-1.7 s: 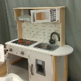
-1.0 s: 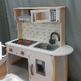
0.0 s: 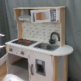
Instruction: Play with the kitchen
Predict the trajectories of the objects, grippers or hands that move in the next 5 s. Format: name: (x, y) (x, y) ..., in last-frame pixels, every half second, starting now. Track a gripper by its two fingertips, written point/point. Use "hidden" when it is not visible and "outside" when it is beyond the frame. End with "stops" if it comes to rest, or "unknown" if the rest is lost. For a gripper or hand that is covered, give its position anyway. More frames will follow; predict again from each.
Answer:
gripper: (4, 37)/(5, 45) (6, 30)/(7, 39) (7, 24)/(8, 33) (10, 20)/(11, 30) (17, 18)/(17, 28) (22, 16)/(22, 26) (27, 14)/(28, 25) (32, 13)/(32, 23) (35, 15)/(35, 24) (37, 14)/(37, 23) (37, 14)/(37, 22)

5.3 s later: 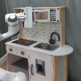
white microwave door: (45, 15) (45, 15) (46, 15) (46, 15) (47, 15) stops
gripper: (37, 13)/(37, 22) (37, 14)/(37, 22) (36, 13)/(37, 21) (36, 11)/(37, 19) (36, 12)/(37, 19) (30, 12)/(31, 20) (28, 14)/(28, 22) (29, 17)/(28, 24) (32, 20)/(30, 28) (35, 25)/(32, 32) (39, 30)/(35, 36)

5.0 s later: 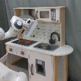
gripper: (39, 30)/(35, 36) (41, 35)/(35, 41) (42, 39)/(37, 44) (43, 42)/(37, 46) (43, 43)/(37, 47) (44, 45)/(38, 48) (44, 45)/(38, 49) (43, 45)/(37, 49) (43, 46)/(37, 49) (43, 46)/(37, 49) (40, 48)/(40, 48)

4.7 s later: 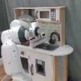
small steel pot: (44, 47) (44, 47) (43, 45) (42, 41) (41, 38) (32, 37) (26, 37) (22, 36) (21, 36) (20, 36) (19, 36)
gripper: (43, 46)/(37, 49) (39, 49)/(39, 49) (39, 49)/(39, 49) (38, 44)/(38, 44) (36, 40)/(36, 40) (27, 39)/(27, 39) (21, 39)/(21, 39) (19, 39)/(19, 39) (18, 39)/(18, 39) (17, 39)/(17, 39) (15, 38)/(15, 38)

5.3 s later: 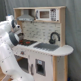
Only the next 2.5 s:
small steel pot: (20, 37) (21, 39) stops
gripper: (15, 39)/(15, 39) (16, 40)/(16, 40) (16, 40)/(16, 40) (19, 38)/(13, 40) (18, 35)/(12, 37) (18, 34)/(12, 36)

